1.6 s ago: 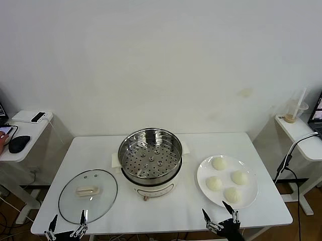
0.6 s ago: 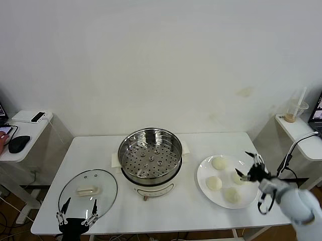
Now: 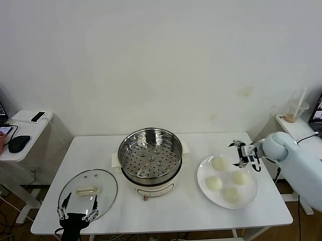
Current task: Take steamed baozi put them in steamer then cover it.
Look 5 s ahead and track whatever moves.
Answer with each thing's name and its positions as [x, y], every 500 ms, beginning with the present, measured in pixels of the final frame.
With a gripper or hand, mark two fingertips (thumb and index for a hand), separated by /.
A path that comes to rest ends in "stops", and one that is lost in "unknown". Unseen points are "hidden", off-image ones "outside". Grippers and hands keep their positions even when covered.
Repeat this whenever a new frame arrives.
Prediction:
white baozi: [219, 163] [219, 163] [218, 163] [218, 161] [215, 150] [211, 133] [181, 122] [157, 129] [150, 137] [148, 143] [148, 143]
human hand: [3, 133]/[7, 136] [4, 133]/[8, 136] [5, 133]/[9, 136] [6, 133]/[9, 136] [5, 133]/[9, 136] [3, 134]/[8, 137] [3, 138]/[6, 140] [1, 139]/[4, 140] [3, 139]/[6, 138] [8, 139]/[10, 134] [7, 139]/[11, 132]
robot's left gripper: [72, 193]/[97, 196] [70, 192]/[95, 194] [69, 191]/[94, 193] [69, 190]/[94, 193] [69, 189]/[94, 192] [71, 186]/[96, 189] [66, 185]/[91, 188] [60, 187]/[85, 189] [57, 187]/[82, 189] [56, 186]/[82, 187] [55, 184]/[82, 186]
robot's right gripper: [228, 150]/[232, 167] [222, 154]/[227, 169] [219, 155]/[223, 168] [219, 156]/[222, 167] [220, 150]/[223, 160] [210, 123]/[214, 133] [171, 112]/[176, 123] [151, 127]/[160, 135] [146, 137]/[156, 142] [142, 138]/[155, 144] [145, 127]/[160, 138]

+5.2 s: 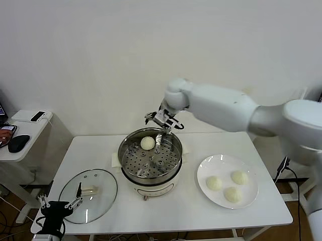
white baozi: [214, 183] [214, 183] [214, 183] [214, 183] [214, 183] [213, 182] [200, 163] [186, 144] [165, 138] [140, 149] [132, 156]
robot's left gripper: [55, 181]/[81, 183] [58, 178]/[84, 181] [56, 179]/[82, 182] [55, 181]/[81, 184] [51, 182]/[77, 184] [51, 182]/[78, 184] [53, 179]/[79, 182] [53, 177]/[79, 180] [48, 178]/[74, 180] [45, 177]/[72, 179] [44, 177]/[71, 179]
robot's right gripper: [154, 121]/[168, 135] [199, 129]/[208, 147] [219, 157]/[225, 175] [217, 172]/[223, 190] [212, 174]/[217, 191] [212, 176]/[216, 188] [216, 159]/[219, 171] [197, 130]/[199, 143] [156, 133]/[158, 146] [137, 146]/[137, 158] [133, 149]/[134, 162]

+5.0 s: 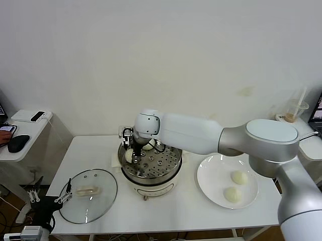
white baozi: [232, 195] [232, 195] [232, 195] [232, 195] [232, 195] [233, 195] [233, 194] [233, 191] [230, 164] [202, 132] [165, 139]
robot's left gripper: [44, 177]/[71, 179] [43, 176]/[70, 178] [46, 175]/[73, 178] [50, 177]/[77, 180] [48, 180]/[75, 182] [46, 180]/[73, 183] [45, 181]/[72, 183] [45, 180]/[72, 182] [46, 178]/[73, 181] [43, 179]/[71, 181] [35, 182]/[63, 184]
robot's right gripper: [133, 149]/[134, 162] [141, 139]/[144, 157] [183, 136]/[190, 154] [225, 162]/[233, 181] [237, 181]/[245, 200] [236, 185]/[243, 204] [233, 188]/[237, 202] [234, 185]/[238, 196] [230, 155]/[232, 167] [199, 125]/[202, 137] [162, 136]/[168, 147]

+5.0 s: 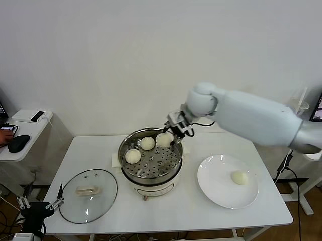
white baozi: [165, 139] [156, 157] [151, 168] stops
white baozi: [240, 177] [240, 177] [240, 177] [240, 177] [240, 177] [240, 177] [240, 177] [240, 177] [240, 177] [225, 162] [207, 144]
robot's left gripper: [35, 182]/[63, 184] [30, 183]/[59, 184] [30, 182]/[59, 183] [30, 180]/[59, 182] [33, 177]/[62, 179] [43, 174]/[70, 176] [47, 174]/[74, 177] [45, 175]/[72, 178] [44, 175]/[71, 178] [43, 175]/[71, 178] [44, 173]/[71, 176]
robot's right gripper: [162, 136]/[168, 147] [147, 156]/[157, 164] [147, 164]/[159, 171] [144, 152]/[161, 163] [168, 129]/[179, 145] [217, 141]/[224, 159] [242, 163]/[247, 181] [245, 167]/[249, 185] [240, 170]/[243, 185] [241, 170]/[243, 181] [229, 143]/[230, 155]

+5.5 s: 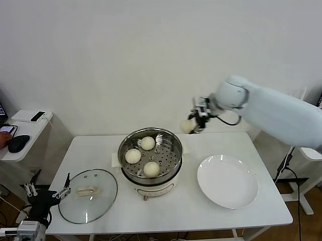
white baozi: [188, 126] [161, 139] [158, 148] [159, 151] stops
robot's left gripper: [42, 170]/[70, 174] [39, 171]/[68, 174] [39, 172]/[67, 175] [39, 172]/[67, 175] [41, 170]/[68, 173] [47, 170]/[73, 173] [54, 172]/[79, 177] [60, 174]/[76, 186] [71, 179]/[77, 193] [77, 181]/[81, 195] [83, 176]/[86, 190]
robot's right gripper: [187, 121]/[189, 134] [159, 134]/[160, 146] [160, 144]/[160, 156] [162, 143]/[162, 158] [166, 133]/[166, 151] [169, 123]/[162, 142] [202, 115]/[184, 128] [259, 146]/[237, 150] [278, 166]/[254, 167] [283, 177]/[259, 177] [283, 182]/[259, 182]

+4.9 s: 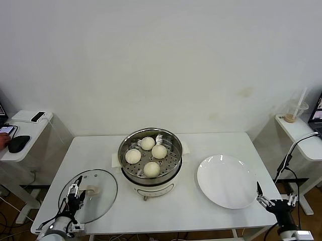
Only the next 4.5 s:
glass lid with cream handle: [88, 196] [86, 195] [85, 194] [83, 184] [82, 173] [81, 161] [104, 152] [128, 148] [144, 149] [150, 153]
robot's left gripper: [82, 177]/[85, 191] [84, 171]/[87, 183] [85, 175]/[86, 178] [79, 171]/[80, 172] [64, 155]/[65, 156] [70, 142]/[70, 143] [99, 134]/[100, 135] [126, 129]/[126, 130] [143, 129]/[143, 130] [151, 134]/[151, 135]
robot's right gripper: [284, 181]/[259, 181] [281, 184]/[257, 184] [278, 183]/[255, 183] [275, 180]/[252, 181] [272, 178]/[249, 180] [266, 178]/[243, 181] [262, 182]/[240, 185] [261, 185]/[239, 189] [257, 187]/[236, 191] [255, 188]/[234, 192]

